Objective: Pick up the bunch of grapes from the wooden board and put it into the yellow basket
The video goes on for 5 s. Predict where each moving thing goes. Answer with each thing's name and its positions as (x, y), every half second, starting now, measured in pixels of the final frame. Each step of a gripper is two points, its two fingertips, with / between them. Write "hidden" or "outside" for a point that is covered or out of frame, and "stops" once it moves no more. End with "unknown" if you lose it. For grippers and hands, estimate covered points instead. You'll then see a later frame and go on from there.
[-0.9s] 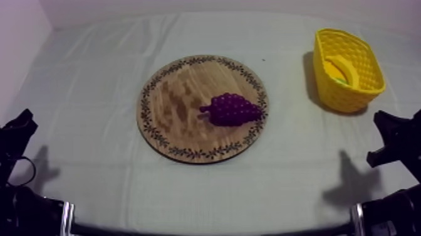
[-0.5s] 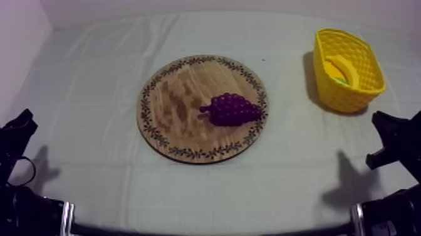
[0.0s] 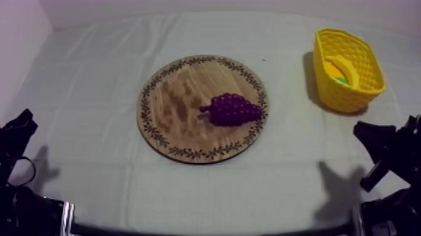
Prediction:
robot's right gripper: (361, 128)/(361, 128) (356, 128)/(356, 128) (350, 85)/(350, 85) (302, 56)/(302, 55) (276, 34)/(276, 34) (268, 50)/(271, 29) (262, 75)/(269, 30) (251, 102)/(256, 60) (242, 120)/(247, 80) (238, 125)/(244, 87) (237, 125)/(241, 95)

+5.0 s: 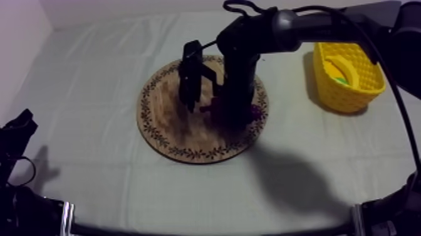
purple bunch of grapes: (234, 110) (231, 85) (238, 47) (261, 21) (296, 26) (332, 32) (350, 43) (342, 61) (338, 72) stops
robot's right gripper: (237, 125)/(241, 95) (239, 112)/(243, 87) (237, 52)/(244, 24) (266, 33)/(282, 12) (321, 33)/(342, 23) (344, 38)/(365, 33) (339, 56)/(360, 52) (336, 62)/(360, 57) (359, 48)/(372, 45) (377, 44)/(378, 44) (376, 72)/(377, 72)

